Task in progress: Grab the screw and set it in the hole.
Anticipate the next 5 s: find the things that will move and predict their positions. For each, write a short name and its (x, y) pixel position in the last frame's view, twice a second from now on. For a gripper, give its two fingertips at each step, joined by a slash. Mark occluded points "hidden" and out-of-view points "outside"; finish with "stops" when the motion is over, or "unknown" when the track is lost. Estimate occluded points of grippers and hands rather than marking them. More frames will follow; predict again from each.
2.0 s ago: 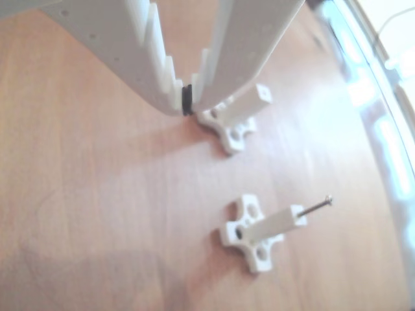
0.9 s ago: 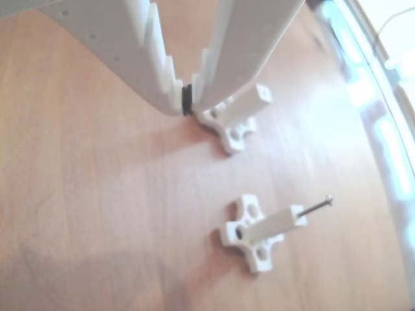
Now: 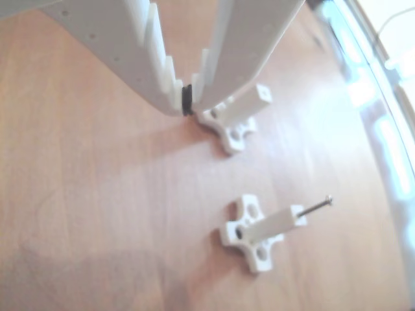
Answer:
silver screw: (315, 207) (315, 205) (331, 197) (319, 185) (278, 182) (258, 167) (237, 153) (221, 150) (216, 145) (210, 140) (214, 135)
white gripper: (185, 115)/(191, 114) (185, 115)/(191, 114) (185, 115)/(191, 115) (185, 116)/(191, 116) (185, 118)/(194, 117) (185, 120)/(213, 120) (185, 119)/(233, 120) (185, 118)/(243, 120) (185, 118)/(253, 119) (185, 117)/(263, 119) (185, 117)/(264, 119)

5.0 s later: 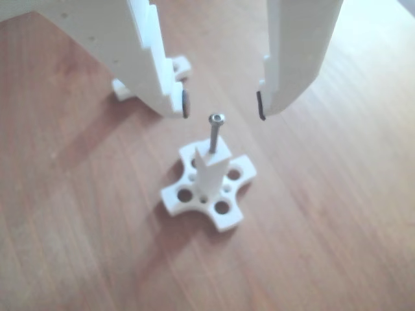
silver screw: (215, 135) (211, 128) (213, 121) (212, 117) (213, 115) (206, 112) (200, 110) (206, 113) (202, 115) (195, 115) (192, 116)
white gripper: (185, 117)/(264, 119) (185, 117)/(264, 119) (185, 117)/(264, 119) (185, 117)/(264, 119) (185, 117)/(259, 119) (185, 117)/(246, 119) (185, 118)/(237, 120) (185, 118)/(232, 119) (185, 118)/(222, 119) (185, 118)/(212, 118) (185, 117)/(199, 117)

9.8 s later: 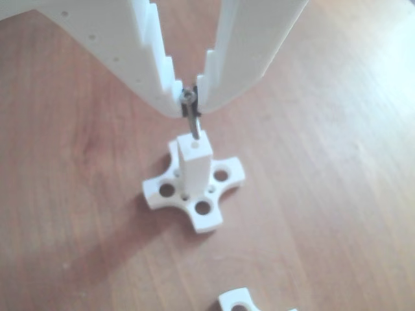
silver screw: (193, 115) (193, 115) (193, 115) (193, 115) (193, 115) (193, 115) (193, 115) (193, 115) (192, 116) (192, 116) (195, 106)

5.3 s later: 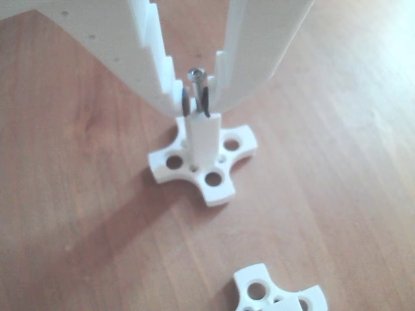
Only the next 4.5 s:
silver screw: (199, 91) (215, 85) (250, 91) (253, 100) (257, 108) (270, 106) (321, 62) (299, 84) (287, 97) (287, 97)
white gripper: (185, 116)/(208, 117) (185, 116)/(239, 118) (185, 116)/(315, 114) (185, 116)/(293, 115) (185, 116)/(271, 116) (185, 116)/(243, 117) (185, 116)/(191, 115) stops

